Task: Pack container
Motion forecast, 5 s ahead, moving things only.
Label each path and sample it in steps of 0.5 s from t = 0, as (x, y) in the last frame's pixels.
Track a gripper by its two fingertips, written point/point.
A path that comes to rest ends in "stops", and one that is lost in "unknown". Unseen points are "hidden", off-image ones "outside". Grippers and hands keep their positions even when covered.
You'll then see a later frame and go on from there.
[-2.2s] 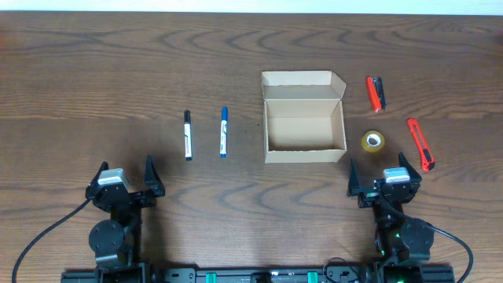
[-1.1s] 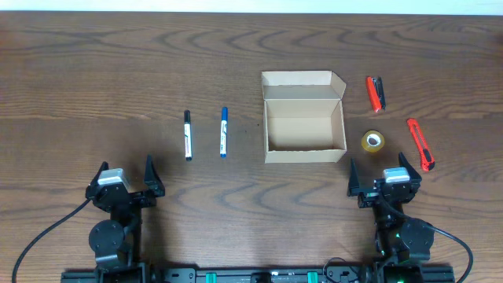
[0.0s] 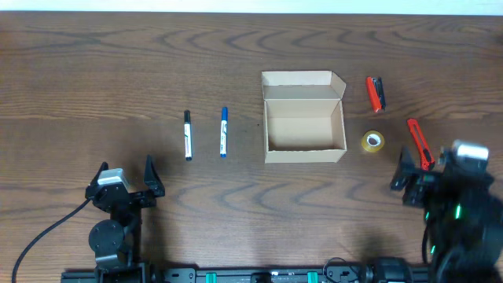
robot's right gripper: (406, 145)/(462, 153) (375, 115)/(422, 121) (390, 108)/(431, 118) (380, 104)/(418, 112) (374, 130)/(411, 138) (386, 137)/(422, 150) (378, 137)/(415, 146) (374, 143)/(409, 151) (372, 144)/(408, 152) (371, 145)/(406, 152) (383, 149)/(392, 150)

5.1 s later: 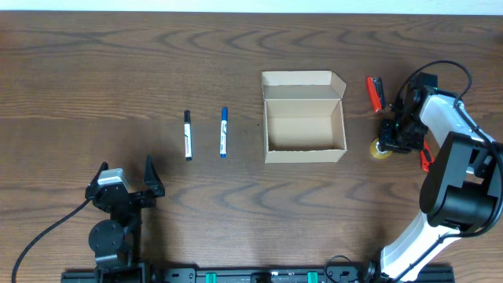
yellow tape roll: (381, 148) (370, 111) (358, 73) (333, 71) (306, 113) (304, 137) (304, 139) stops
robot's right gripper: (387, 149)/(388, 149) (383, 146)/(383, 146) (392, 60)/(392, 60) (326, 67)/(326, 67) (311, 115)/(311, 115) (309, 136)/(309, 136) (305, 137)/(313, 134) (303, 119)/(315, 115) (359, 64)/(379, 60) (406, 59)/(438, 60) (383, 76)/(414, 77)

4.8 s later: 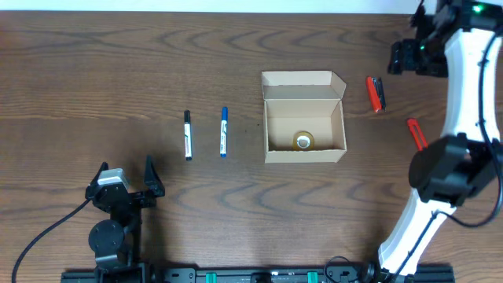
robot's right gripper: (388, 72)/(420, 73) (374, 85)/(402, 85) (369, 92)/(395, 91) (368, 93)/(395, 92) (366, 101)/(393, 100) (367, 102)/(391, 101) (376, 100)/(379, 100) (362, 100)/(391, 99) (361, 100)/(391, 98) (374, 103)/(383, 102) (377, 102)/(378, 102)

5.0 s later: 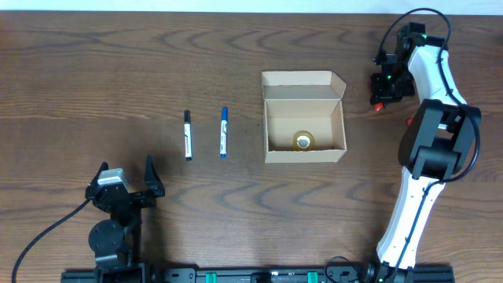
red and black stapler: (378, 93) (373, 74) (374, 39) (353, 33) (325, 66) (301, 104) (299, 121) (296, 136) (284, 139) (279, 140) (279, 140)
robot's right gripper: (377, 102)/(378, 102) (371, 84)/(372, 84) (375, 49)/(377, 49) (350, 44)/(352, 43) (321, 87)/(322, 87) (303, 118)/(304, 117) (300, 142)/(301, 141) (299, 145)/(302, 144) (292, 146)/(307, 140) (298, 107)/(324, 98) (384, 77)/(424, 73)

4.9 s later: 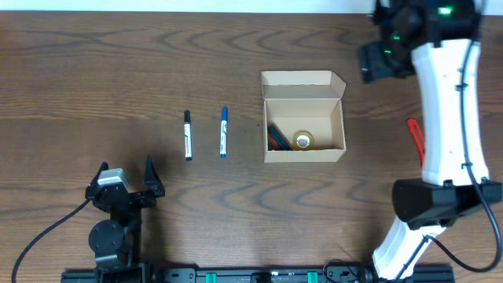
robot's right gripper: (372, 75)/(412, 69) (409, 93)/(453, 97) (425, 119)/(469, 129) (425, 115)/(468, 121) (418, 123)/(448, 119) (410, 138)/(439, 137) (409, 150)/(439, 149) (410, 149)/(443, 147) (409, 146)/(441, 142) (408, 146)/(437, 143) (416, 148)/(427, 147)

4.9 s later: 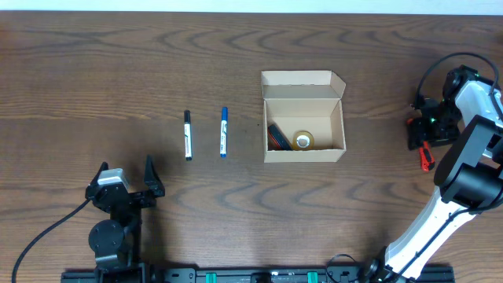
red utility knife: (421, 145) (420, 145) (413, 116) (382, 51) (298, 68) (303, 92) (309, 113) (308, 128) (306, 136) (308, 137) (309, 132)
robot's right gripper: (412, 148)/(431, 146) (422, 147)/(422, 147) (414, 115)/(415, 115) (374, 54)/(374, 54) (298, 73)/(299, 73) (307, 104)/(307, 104) (315, 109)/(315, 109) (309, 131)/(309, 130) (308, 142)/(308, 141) (301, 149)/(316, 128) (299, 108)/(321, 82)

